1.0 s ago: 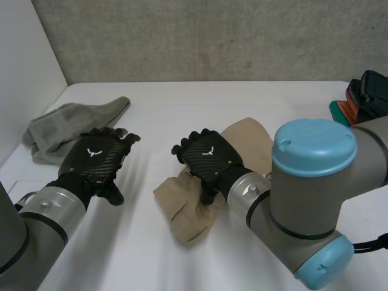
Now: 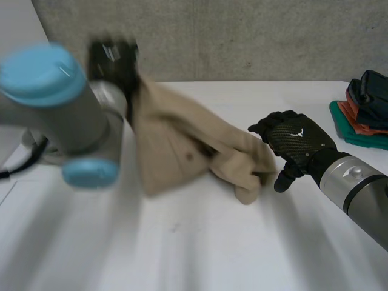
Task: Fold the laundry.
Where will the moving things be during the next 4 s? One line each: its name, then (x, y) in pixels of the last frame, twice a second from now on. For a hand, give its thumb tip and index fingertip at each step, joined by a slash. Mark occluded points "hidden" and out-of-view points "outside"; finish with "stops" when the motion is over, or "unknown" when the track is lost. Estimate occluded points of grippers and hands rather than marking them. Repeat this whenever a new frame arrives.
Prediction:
khaki shorts: (191, 141) (168, 102) (198, 177) (198, 175) (201, 170) (204, 176) (207, 182) (204, 161) (192, 69)
left robot hand: (135, 91)/(136, 65) (257, 105)/(279, 69) (156, 90)/(162, 26) (96, 170)/(108, 126) (104, 160)/(116, 118) (109, 160)/(120, 126) (113, 159)/(125, 134) (116, 142)/(125, 122) (116, 69)/(120, 49)
right robot hand: (279, 189)/(249, 129) (307, 159)/(293, 102) (281, 145)/(261, 90) (201, 145)/(187, 111) (217, 124)/(208, 111) (231, 144)/(220, 119) (245, 163)/(231, 127) (250, 141)/(240, 124) (251, 72)/(244, 52)

